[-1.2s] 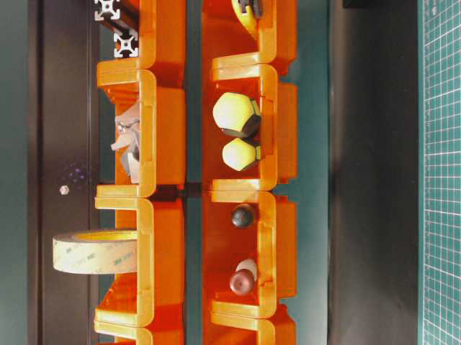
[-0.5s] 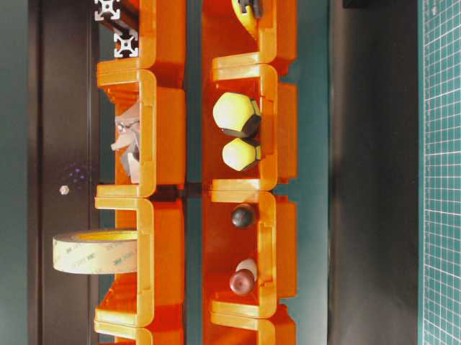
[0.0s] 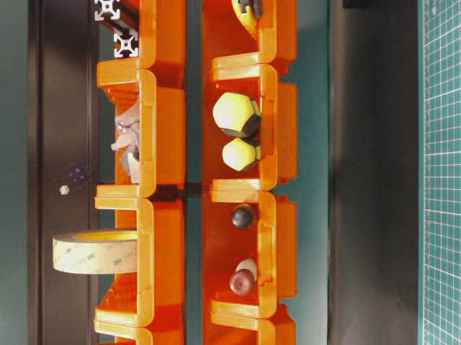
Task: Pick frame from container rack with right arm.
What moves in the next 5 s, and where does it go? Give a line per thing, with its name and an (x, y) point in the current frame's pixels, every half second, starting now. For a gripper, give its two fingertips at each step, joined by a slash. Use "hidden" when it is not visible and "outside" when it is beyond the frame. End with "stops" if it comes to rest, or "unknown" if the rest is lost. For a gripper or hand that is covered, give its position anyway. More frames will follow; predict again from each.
long black aluminium extrusion frame: (137, 33) (137, 33) (137, 33) (137, 33) (137, 33) (137, 33) (111, 17) (57, 32) (79, 77) (234, 119) (380, 188)
black robot gripper: outside outside outside outside (80, 34)/(139, 24) (103, 27)/(154, 14) outside outside outside outside (365, 184)/(412, 160)

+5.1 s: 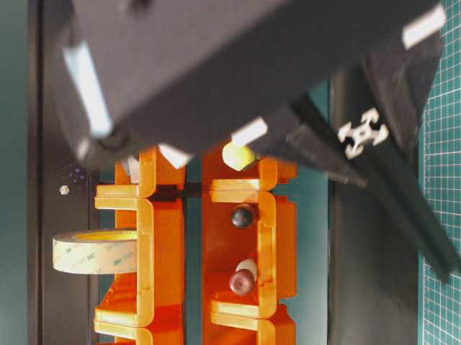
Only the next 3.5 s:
black robot gripper: (365, 184)/(412, 160) outside outside outside outside (196, 91)/(199, 65) outside outside

